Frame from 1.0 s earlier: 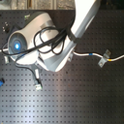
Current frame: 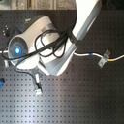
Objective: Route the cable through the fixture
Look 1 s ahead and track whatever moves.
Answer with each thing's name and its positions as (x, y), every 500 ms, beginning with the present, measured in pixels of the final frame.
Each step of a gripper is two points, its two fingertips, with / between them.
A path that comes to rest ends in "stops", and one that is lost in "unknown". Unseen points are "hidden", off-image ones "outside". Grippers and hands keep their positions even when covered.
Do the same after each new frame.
robot's right gripper: (39, 58)/(40, 59) (37, 55)/(38, 55) (36, 58)/(37, 59)

